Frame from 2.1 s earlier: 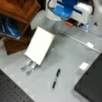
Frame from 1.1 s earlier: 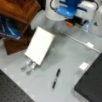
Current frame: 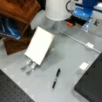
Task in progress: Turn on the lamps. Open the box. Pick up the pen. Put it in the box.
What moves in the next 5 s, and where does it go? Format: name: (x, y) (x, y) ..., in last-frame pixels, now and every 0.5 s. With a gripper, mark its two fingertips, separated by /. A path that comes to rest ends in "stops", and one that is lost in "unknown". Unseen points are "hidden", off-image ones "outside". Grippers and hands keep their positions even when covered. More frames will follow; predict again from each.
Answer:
gripper: (82, 18)/(96, 23) (84, 19)/(97, 24) (84, 23)/(97, 28) (85, 24)/(97, 28) (88, 26)/(92, 28) (90, 29)/(91, 29) (90, 33)/(90, 33) (89, 37)/(89, 37) (88, 40)/(88, 40) (88, 41)/(88, 41) (88, 43)/(88, 43)

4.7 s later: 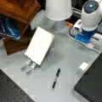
gripper: (88, 42)/(88, 42) (87, 44)/(87, 44) (86, 44)/(86, 44) (86, 44)/(86, 44) (87, 42)/(87, 42) (87, 40)/(87, 40) (88, 36)/(88, 36) (89, 34)/(89, 34) (90, 31)/(91, 31) (86, 28)/(94, 32) (82, 27)/(95, 33)

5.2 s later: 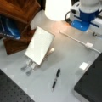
gripper: (81, 29)/(93, 35) (76, 36)/(89, 43) (74, 41)/(87, 49) (72, 48)/(84, 55) (73, 54)/(85, 60) (73, 58)/(84, 62) (74, 62)/(85, 64) (78, 66)/(89, 67) (82, 67)/(93, 66) (84, 67)/(94, 65) (81, 67)/(90, 64)

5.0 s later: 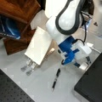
black box lid with white tab: (92, 80) (92, 80) (92, 80) (92, 80) (92, 80) (92, 80) (92, 80) (92, 79) (93, 78) (95, 79) hidden
gripper: (81, 67)/(90, 64) (81, 68)/(90, 65) (82, 70)/(91, 67) (82, 70)/(91, 67) (82, 70)/(91, 67) (83, 69)/(88, 68) (85, 69)/(86, 69) (85, 68)/(86, 68) (87, 66)/(88, 66) (93, 63)/(94, 63) outside

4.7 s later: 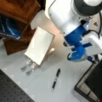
gripper: (96, 63)/(98, 63) outside outside outside outside outside outside outside outside outside (95, 55)/outside

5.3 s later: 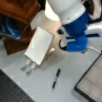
gripper: (86, 52)/outside (73, 49)/(91, 52) (63, 48)/(79, 54) (58, 51)/(74, 58) (55, 58)/(72, 59) (53, 62)/(70, 60) (53, 66)/(68, 60) (51, 68)/(66, 63) (50, 72)/(65, 67) (49, 75)/(64, 71) (49, 78)/(63, 75)

